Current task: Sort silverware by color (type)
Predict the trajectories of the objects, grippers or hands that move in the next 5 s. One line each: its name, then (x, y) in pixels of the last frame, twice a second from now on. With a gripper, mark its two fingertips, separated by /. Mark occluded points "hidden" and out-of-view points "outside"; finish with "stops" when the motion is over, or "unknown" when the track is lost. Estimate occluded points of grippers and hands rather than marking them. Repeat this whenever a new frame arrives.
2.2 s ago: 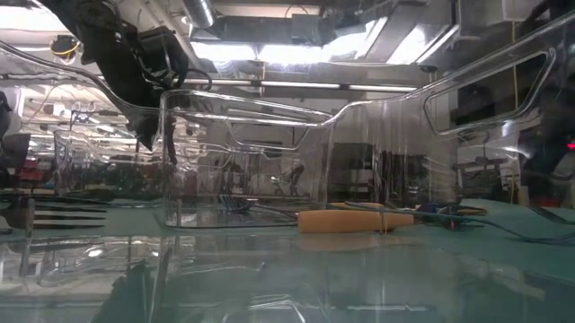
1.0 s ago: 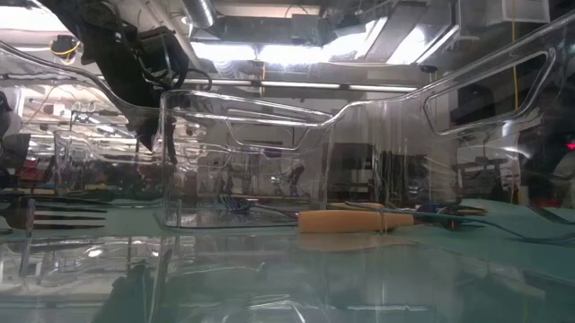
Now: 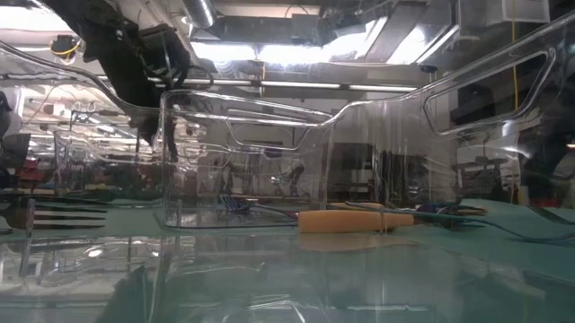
dark metal fork: hidden hidden (415, 106) (336, 85) (306, 76) (304, 76) (304, 76) (301, 75) (293, 72) (288, 73) (283, 78)
robot's left gripper: (174, 157)/(175, 158) (205, 120)/(207, 119) (241, 81)/(242, 77) (253, 57)/(254, 52) (276, 60)/(278, 53) (298, 75)/(301, 67) (308, 78)/(310, 69) (309, 74)/(312, 65) (310, 73)/(311, 69) (310, 71)/(310, 70) (309, 76)/(309, 76)
robot's right gripper: outside (548, 155)/(547, 155) (411, 114)/(410, 114) (325, 88)/(325, 88) (309, 87)/(309, 87) (309, 87)/(309, 87) (308, 87)/(308, 87) (301, 78)/(301, 78) (301, 78)/(301, 78) (302, 80)/(298, 73) (310, 72)/(303, 60)

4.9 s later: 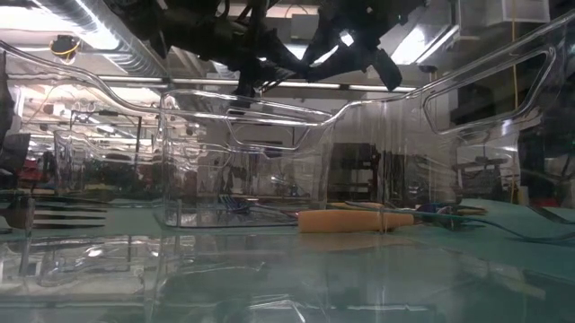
dark metal fork: (285, 76) (274, 87) (207, 102) (157, 119) (129, 137) (119, 158) (112, 179) (109, 189) stops
robot's left gripper: (310, 74)/(310, 74) (295, 81)/(295, 81) (239, 90)/(239, 89) (184, 129)/(184, 129) (157, 139)/(157, 139) (147, 165)/(147, 165) (144, 183)/(145, 183) (150, 185)/(150, 185) (150, 185)/(152, 185) (169, 161)/(171, 162) (218, 85)/(220, 84)
robot's right gripper: (306, 78)/(299, 66) (337, 51)/(331, 42) (356, 49)/(350, 42) stops

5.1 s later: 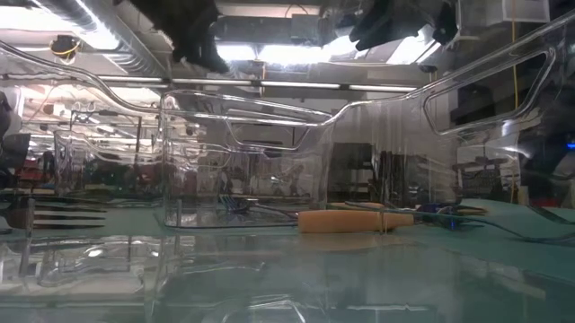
fork with orange handle: (354, 206) (354, 206) (354, 206) (354, 206) (354, 206) (354, 206) (354, 206) (354, 206) (354, 206) (354, 206) (350, 183)
robot's left gripper: (226, 71)/(228, 70) (281, 80)/(283, 80) (292, 152)/(294, 152) (290, 158)/(291, 158) (291, 158)/(292, 158) (292, 158)/(294, 158) (293, 158)/(294, 158) (295, 158)/(296, 158) (297, 158)/(298, 158) (282, 158)/(282, 158) (261, 121)/(261, 120)
robot's right gripper: (356, 49)/(349, 42) (356, 49)/(349, 42) (356, 49)/(349, 42) (356, 48)/(349, 42) (356, 63)/(352, 59) (360, 118)/(360, 120) (363, 170)/(365, 171) (354, 198)/(356, 197) (356, 217)/(358, 215) (357, 217)/(357, 217) (355, 188)/(355, 188)

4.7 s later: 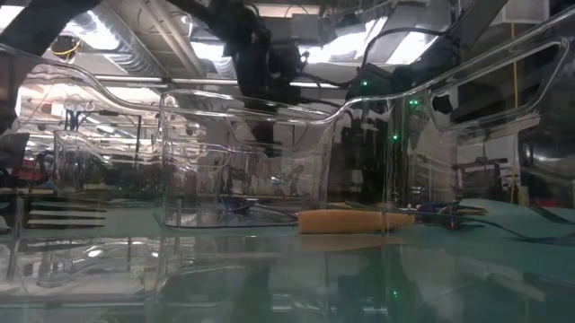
fork with orange handle: (354, 206) (347, 167) (346, 105) hidden hidden hidden (356, 10) (314, 20) (281, 53) (244, 143) (197, 215)
clear plastic bin: (289, 189) (289, 189) (289, 189) (289, 189) (289, 189) (289, 189) (289, 189) (289, 189) (281, 189) (274, 188) (271, 188)
robot's left gripper: (270, 151)/(271, 151) (251, 95)/(251, 93) (220, 31)/(220, 26) outside outside outside outside outside outside outside outside
robot's right gripper: (357, 212)/(357, 211) (353, 169)/(353, 169) (359, 115)/(358, 116) outside outside outside (347, 12)/(343, 18) (328, 42)/(325, 47) (332, 119)/(328, 122) (318, 118)/(312, 124) (312, 107)/(300, 122)

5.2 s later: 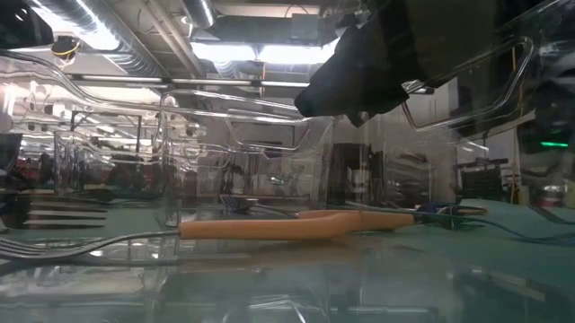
fork with orange handle: (175, 236) (175, 236) (175, 236) (175, 236) (172, 229) (166, 211) (158, 204) (145, 209) stops
clear plastic bin: (270, 188) (272, 188) (272, 188) (272, 188) (262, 173) (236, 135) (220, 127) (220, 166) (218, 166) (218, 166) (225, 169)
robot's right gripper: (312, 106)/(300, 121) outside/(303, 13) outside outside outside outside outside outside outside (370, 110)/(365, 112) (419, 84)/(401, 94)

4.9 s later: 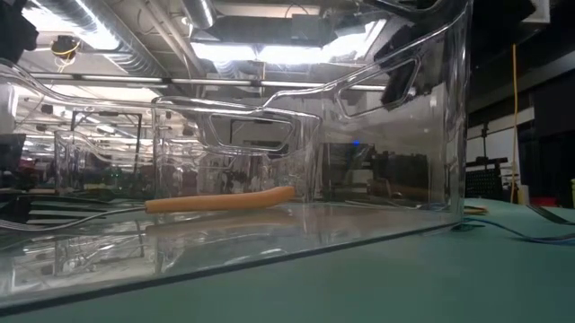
fork with orange handle: (144, 208) (155, 220) (162, 227) stops
clear plastic bin: (218, 166) (249, 180) (268, 188) stops
robot's left gripper: outside outside outside outside outside outside outside outside (83, 11)/(83, 11) (232, 45)/(231, 45) (254, 82)/(253, 82)
robot's right gripper: (405, 95)/(391, 103) (502, 39)/(464, 58) (490, 100)/(462, 108) (491, 100)/(462, 108) (491, 100)/(462, 107) (491, 100)/(462, 108) (495, 75)/(466, 86) outside/(486, 13) outside outside (415, 28)/(403, 36)

